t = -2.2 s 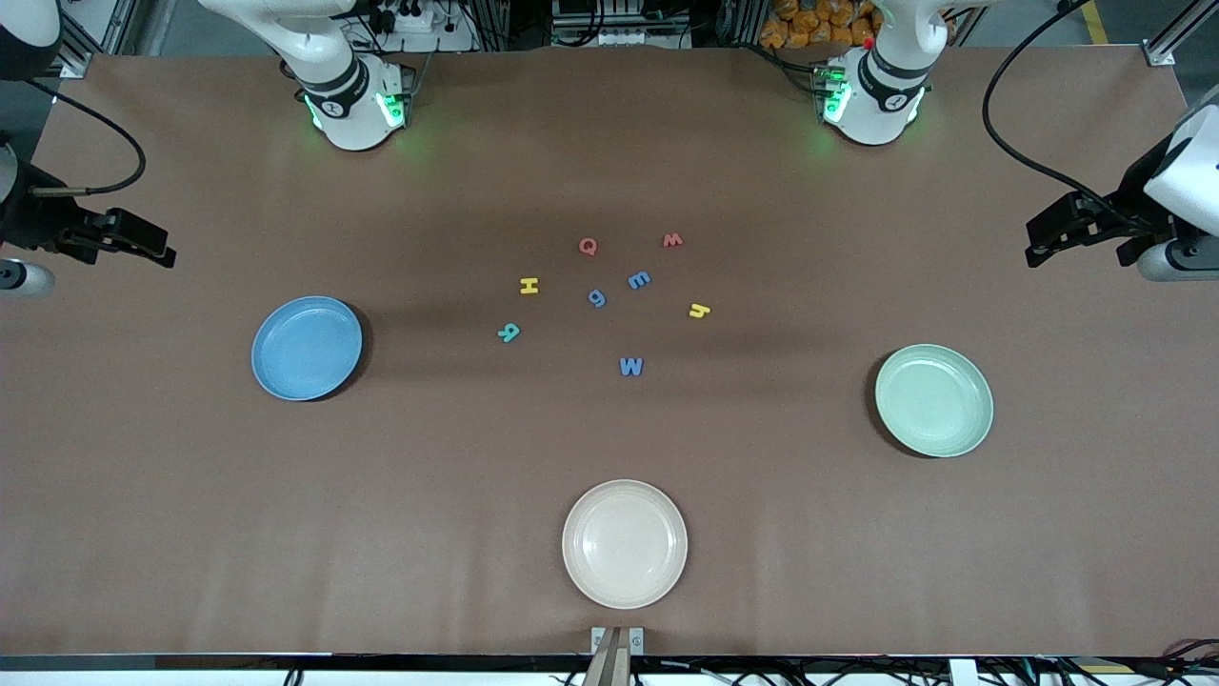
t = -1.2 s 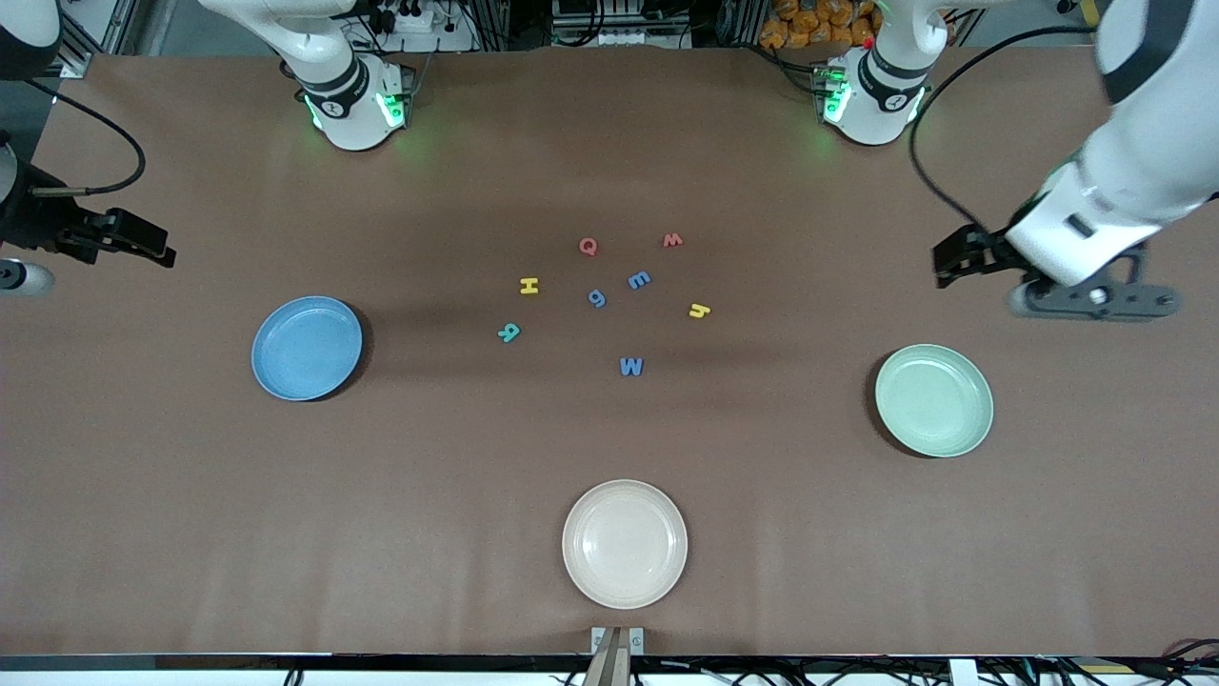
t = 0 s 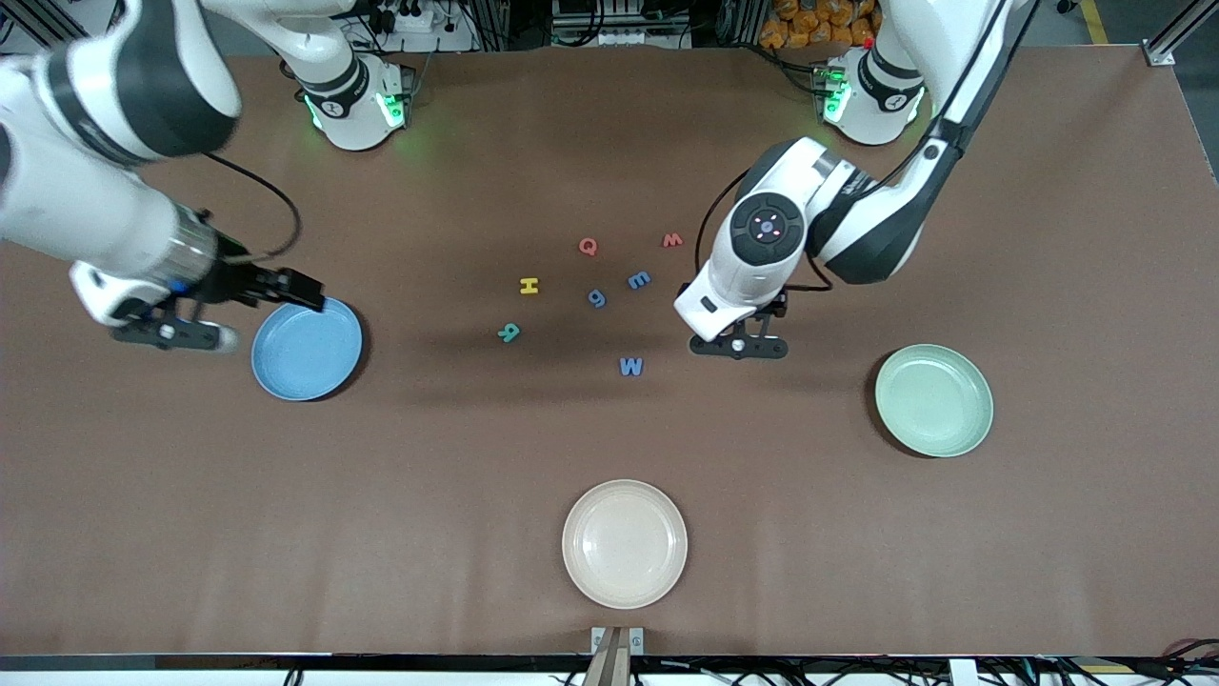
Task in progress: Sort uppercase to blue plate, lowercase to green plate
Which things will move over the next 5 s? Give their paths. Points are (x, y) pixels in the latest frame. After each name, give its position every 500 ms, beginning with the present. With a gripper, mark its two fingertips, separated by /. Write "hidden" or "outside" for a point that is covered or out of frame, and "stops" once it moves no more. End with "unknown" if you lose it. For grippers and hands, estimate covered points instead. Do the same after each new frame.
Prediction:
yellow uppercase letter H: (530, 286) (530, 286) (530, 286) (530, 286) (530, 286) (530, 286) (530, 286) (530, 286) (530, 286) (520, 291) (487, 304)
robot's left gripper: (697, 313)/(754, 315) (676, 304)/(726, 311) (675, 302)/(723, 310) (675, 302)/(717, 308) (680, 302)/(719, 308) (681, 304)/(717, 310) (681, 306)/(718, 312) (684, 307)/(717, 313) (687, 309)/(717, 314) (691, 311)/(710, 314) (719, 333)/(738, 335)
robot's right gripper: (260, 300)/(320, 305) (360, 352)/(414, 353) (453, 339)/(504, 340) (476, 327)/(523, 332) (499, 298)/(542, 303) (508, 286)/(544, 289) (513, 281)/(547, 282) (517, 282)/(547, 282) (521, 283)/(542, 284) (523, 284)/(540, 284) (482, 292)/(500, 292)

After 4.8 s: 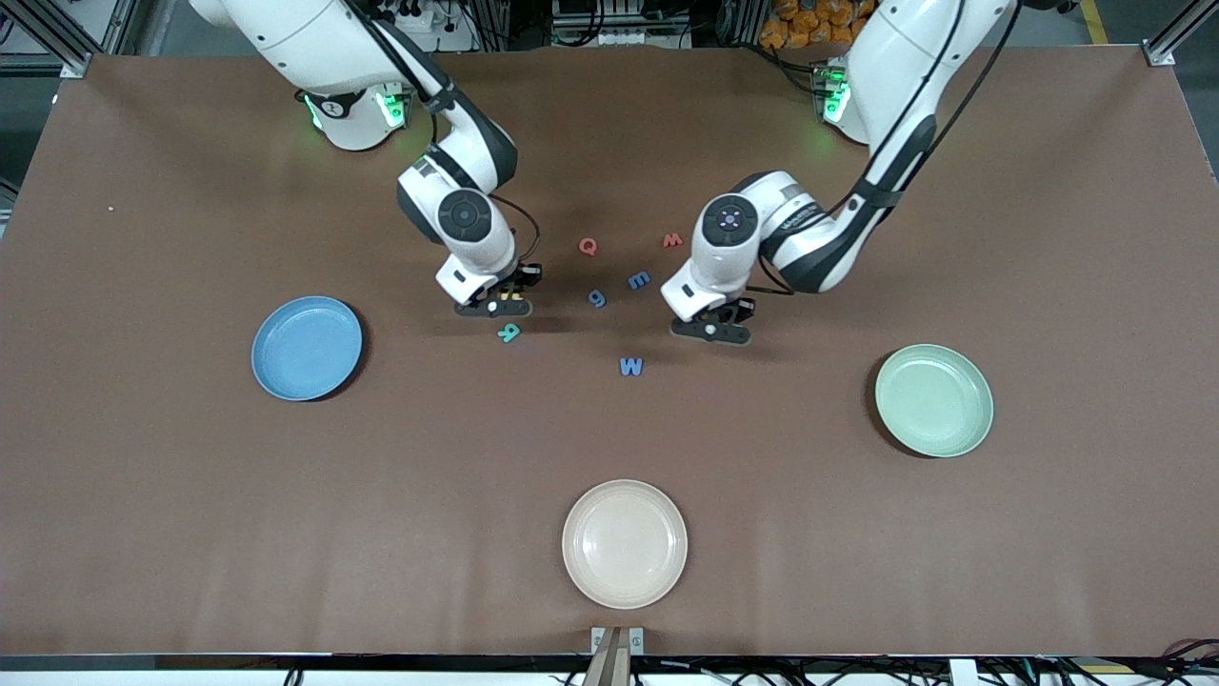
yellow uppercase letter H: (512, 295) (436, 321) (339, 343) (337, 345) hidden (337, 345) stops
robot's left gripper: (698, 320)/(717, 323) (789, 345)/(810, 348) (908, 357)/(928, 363) (893, 362)/(933, 376) (831, 345)/(883, 362) (717, 284)/(764, 310) (672, 249)/(703, 284) (671, 227)/(695, 263) (663, 213)/(683, 250) stops
robot's right gripper: (503, 287)/(520, 286) (428, 310)/(446, 307) (325, 335)/(343, 328) (312, 340)/(355, 325) (388, 343)/(431, 337) (447, 343)/(487, 344) (476, 336)/(515, 339) (486, 334)/(523, 337) (489, 337)/(521, 339) stops

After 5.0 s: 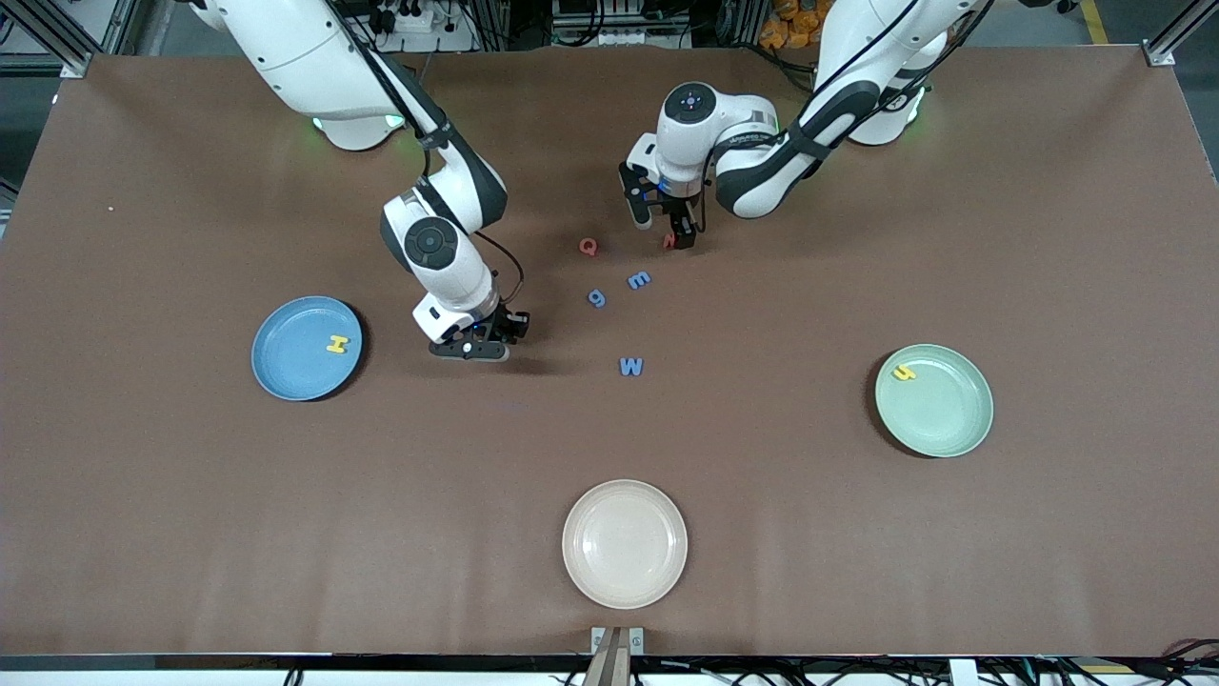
red letter w: (672, 240) (672, 240) (678, 247) (684, 255) hidden hidden (954, 381) stops
robot's left gripper: (666, 214)/(678, 245) (666, 216)/(677, 246) (670, 234)/(675, 247) (711, 282)/(720, 294) (803, 333)/(818, 343) (941, 353)/(959, 361) (949, 358)/(972, 368) (903, 352)/(955, 374) (785, 331)/(834, 353) (694, 293)/(737, 319) (632, 237)/(662, 269)
robot's right gripper: (492, 338)/(513, 339) (493, 338)/(512, 339) (493, 337)/(511, 338) (492, 336)/(509, 337) (476, 336)/(492, 336) (437, 346)/(454, 344) (364, 355)/(380, 350) (287, 366)/(306, 357) (288, 366)/(327, 348) (371, 340)/(412, 335) (465, 306)/(503, 309)

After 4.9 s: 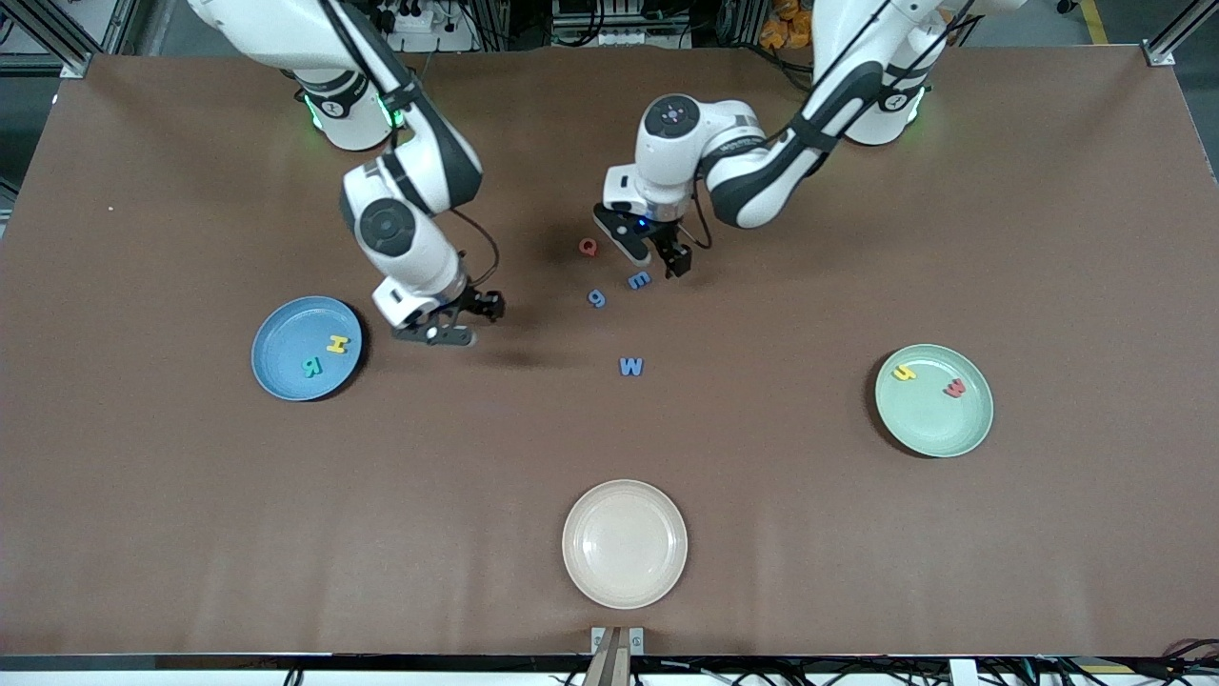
blue letter m: (638, 280) (638, 280) (638, 280) (638, 280) (638, 280) (643, 285) (657, 299) hidden hidden hidden hidden
robot's left gripper: (637, 242)/(668, 274) (636, 236)/(658, 272) (632, 253)/(653, 289) (628, 256)/(646, 290) (632, 265)/(649, 296) (635, 273)/(646, 292) (661, 295)/(668, 305) (744, 327)/(756, 337) (857, 352)/(870, 361) (912, 362)/(927, 369) (927, 371)/(944, 378)
robot's right gripper: (454, 313)/(492, 316) (501, 279)/(536, 284) (527, 259)/(561, 264) (528, 255)/(562, 259) (521, 256)/(555, 259) (521, 256)/(555, 259) (521, 257)/(555, 259) (542, 255)/(573, 260) (553, 259)/(585, 267) (565, 252)/(596, 259) (572, 247)/(600, 253)

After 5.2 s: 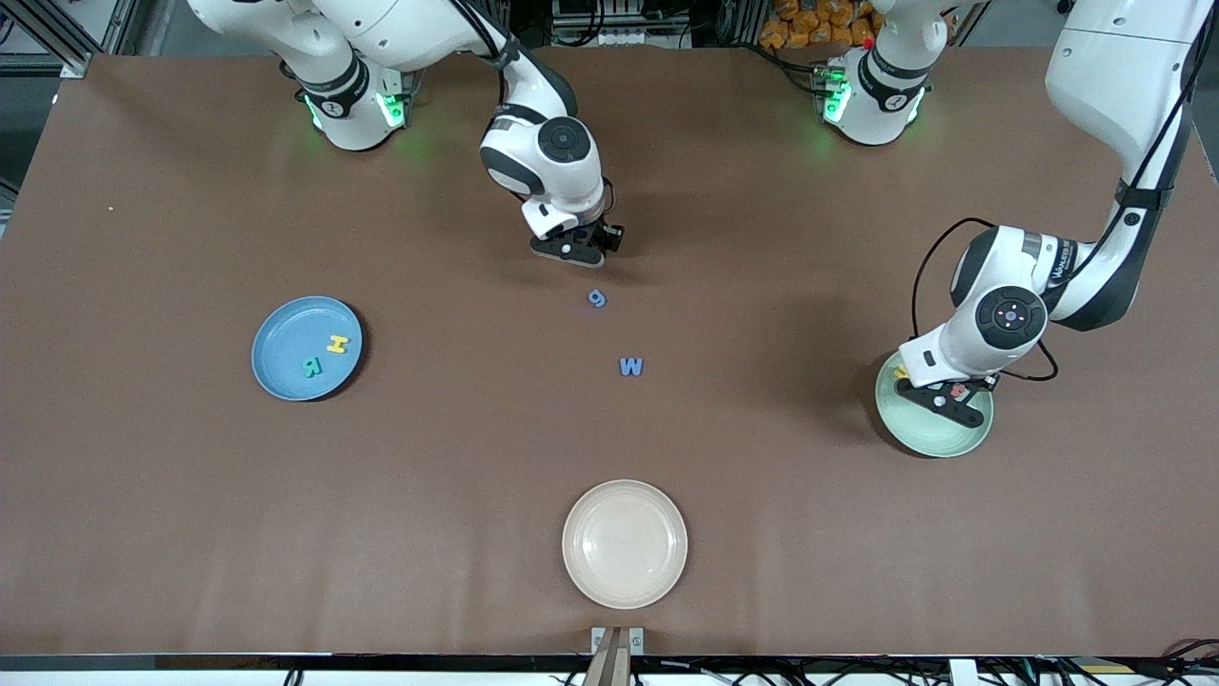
robot's left gripper: (926, 371)/(949, 381) (906, 366)/(959, 387) (835, 361)/(889, 373) (787, 349)/(840, 355) (745, 334)/(798, 337) (661, 308)/(713, 305) (601, 303)/(649, 291) (588, 300)/(634, 288) (582, 302)/(626, 291) (579, 297)/(618, 287) (580, 293)/(614, 286)
robot's right gripper: (574, 247)/(603, 253) (577, 248)/(600, 252) (580, 249)/(596, 252) (559, 261)/(576, 263) (499, 292)/(517, 291) (417, 314)/(435, 309) (305, 334)/(324, 327) (297, 321)/(326, 309) (309, 323)/(359, 311) (330, 322)/(384, 316) (376, 329)/(432, 328)

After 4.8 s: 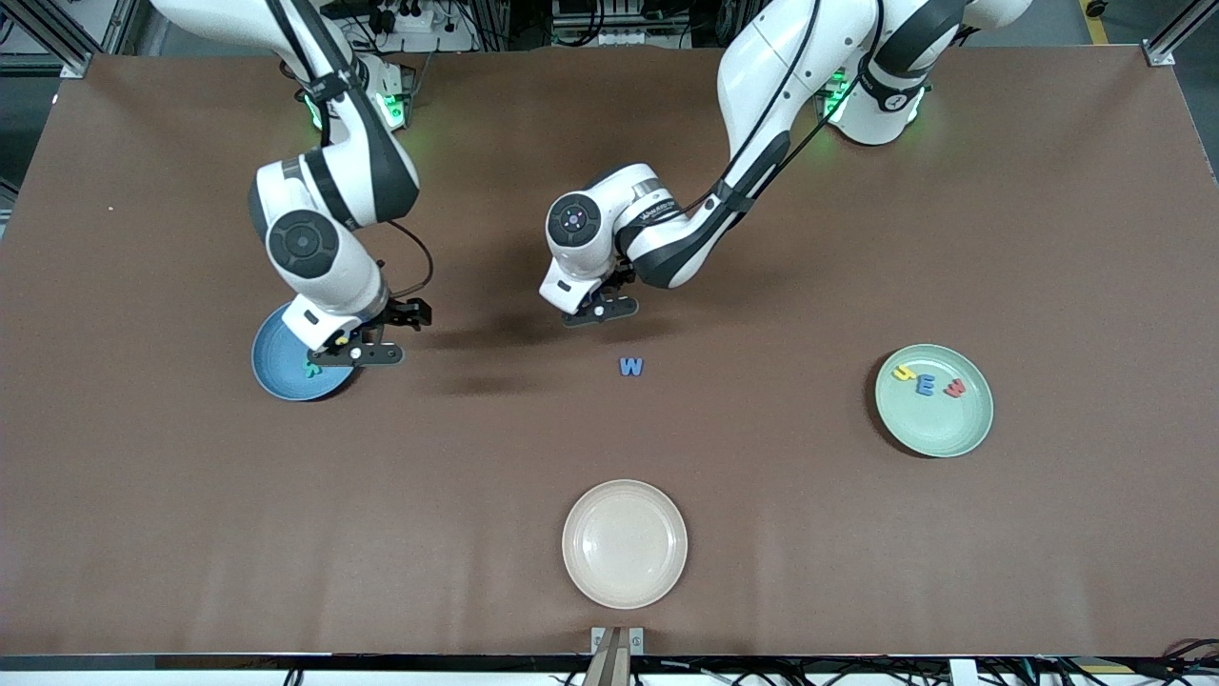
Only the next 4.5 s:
robot's left gripper: (578, 293)/(614, 285) (581, 294)/(613, 287) (581, 295)/(609, 289) (582, 295)/(608, 290) (584, 297)/(608, 293) (587, 300)/(608, 296) (590, 302)/(606, 300) (608, 318)/(625, 316) (734, 345)/(753, 346) (876, 359)/(895, 362)
robot's right gripper: (360, 326)/(415, 325) (422, 328)/(477, 326) (439, 327)/(493, 324) (443, 325)/(497, 322) (443, 325)/(497, 322) (444, 325)/(498, 322) (444, 325)/(498, 322) (448, 331)/(502, 328) (487, 351)/(540, 348) (534, 367)/(582, 367)

